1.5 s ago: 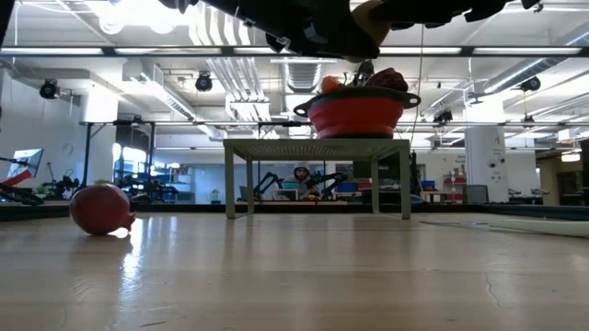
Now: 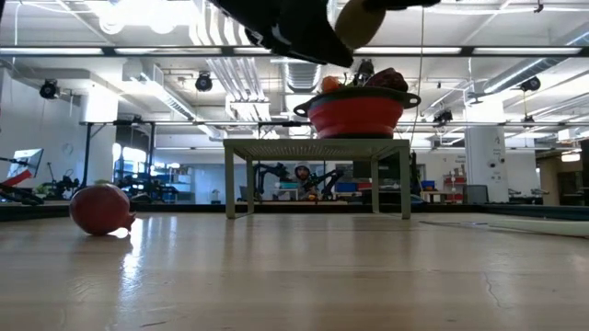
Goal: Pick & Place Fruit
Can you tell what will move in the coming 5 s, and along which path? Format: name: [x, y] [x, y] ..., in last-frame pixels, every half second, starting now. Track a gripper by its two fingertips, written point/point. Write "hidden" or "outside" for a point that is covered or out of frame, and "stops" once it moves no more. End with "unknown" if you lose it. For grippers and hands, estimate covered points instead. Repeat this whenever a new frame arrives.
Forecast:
green-brown pear: [359, 22] [360, 40] [362, 59] [362, 74] [358, 78] stops
robot's left gripper: [322, 60]/[345, 64] [306, 70]/[328, 70] [305, 73]/[328, 72] [305, 74]/[328, 72] [305, 73]/[329, 71] [298, 78]/[319, 79] [245, 89]/[252, 92] [178, 107]/[172, 109] [127, 154]/[110, 164] [113, 198]/[88, 212] [122, 206]/[98, 220]
robot's right gripper: [367, 6]/[357, 9] [359, 11]/[358, 12] [359, 47]/[361, 48] [359, 63]/[362, 64] [359, 64]/[363, 66] [361, 50]/[365, 54] [387, 53]/[385, 59] [394, 55]/[388, 60] stops

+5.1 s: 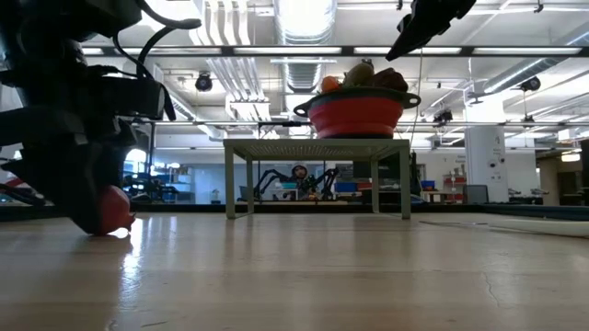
red pomegranate: [101, 210] [140, 178] [188, 141] [271, 79] [300, 62] [304, 79] [310, 88] [314, 93] stops
robot's left gripper: [121, 206]/[100, 219] [118, 207]/[105, 215] [207, 141]/[202, 142] [300, 62]/[306, 57] [301, 64]/[310, 63] [302, 84]/[311, 80] [317, 91]/[326, 88] [317, 96]/[326, 93] [314, 98]/[325, 94] [311, 78]/[321, 73] [292, 57]/[303, 51]
robot's right gripper: [393, 54]/[388, 58] [392, 55]/[389, 58] [391, 57]/[389, 58] [392, 64]/[391, 65] [390, 63]/[389, 65] [402, 32]/[400, 34] [408, 16]/[407, 17] [408, 16]/[407, 19] [409, 16]/[407, 19] [410, 19]/[408, 21] [431, 38]/[430, 40]

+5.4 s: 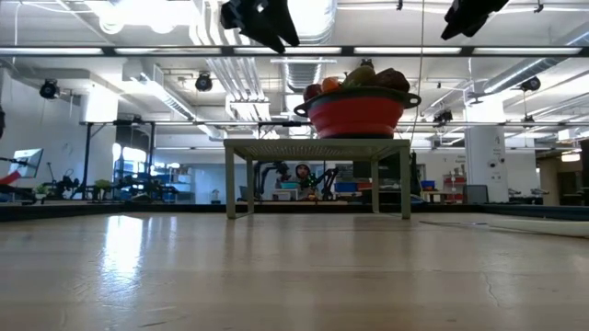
white-handled knife: [517, 226] [517, 226] [517, 226] [517, 226] [517, 226] [517, 226] [517, 226] [514, 219] [499, 191] [434, 89] [378, 23]
robot's left gripper: [281, 50]/[294, 45] [268, 52]/[283, 40] [252, 57]/[264, 46] [246, 69]/[258, 61] [246, 71]/[257, 62] [246, 71]/[257, 63] [246, 71]/[257, 63] [246, 71]/[257, 63] [246, 71]/[257, 63] [250, 72]/[259, 60] [279, 55]/[281, 39]
robot's right gripper: [444, 39]/[443, 39] [452, 47]/[452, 47] [458, 92]/[458, 92] [484, 120]/[484, 120] [508, 160]/[509, 161] [519, 191]/[524, 195] [518, 229]/[523, 227] [518, 230]/[519, 230] [511, 204]/[511, 205] [431, 91]/[432, 95] outside

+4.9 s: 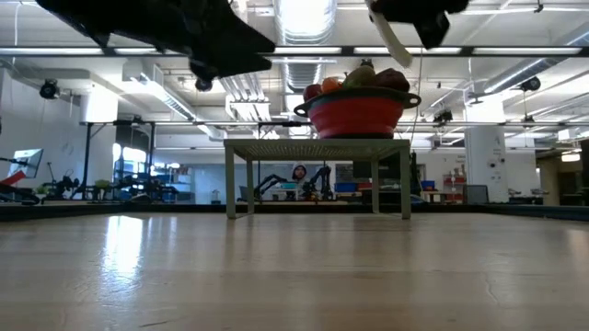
white-handled knife: [383, 27] [360, 9] [358, 5] [357, 3] [350, 4] [310, 13] [272, 30] [265, 75] [266, 114] [265, 133] [267, 136]
robot's left gripper: [267, 63]/[272, 48] [316, 19]/outside [355, 11]/outside outside outside [332, 14]/[336, 8] [267, 43]/[275, 39] [265, 85]/[273, 81] [262, 122]/[270, 117] [250, 139]/[259, 136] [252, 140]/[263, 135]
robot's right gripper: [377, 18]/[376, 22] outside outside outside outside outside outside outside outside stops

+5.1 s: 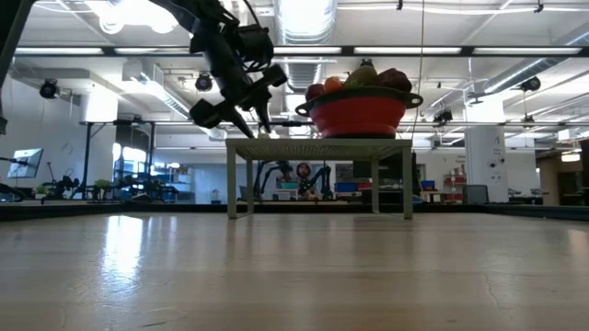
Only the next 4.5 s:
robot's left gripper: [252, 140]/[266, 133] [253, 105]/[269, 92] [212, 54]/[226, 42] [219, 38]/[220, 37] [189, 61]/[189, 61] [168, 58]/[168, 58] [163, 78]/[163, 78] [157, 74]/[157, 73] stops
robot's right gripper: outside outside outside [461, 27]/[461, 27] [461, 43]/[461, 43] [463, 60]/[463, 60] [457, 67]/[457, 67] [476, 74]/[476, 74] [475, 99]/[475, 99] [467, 110]/[467, 110]

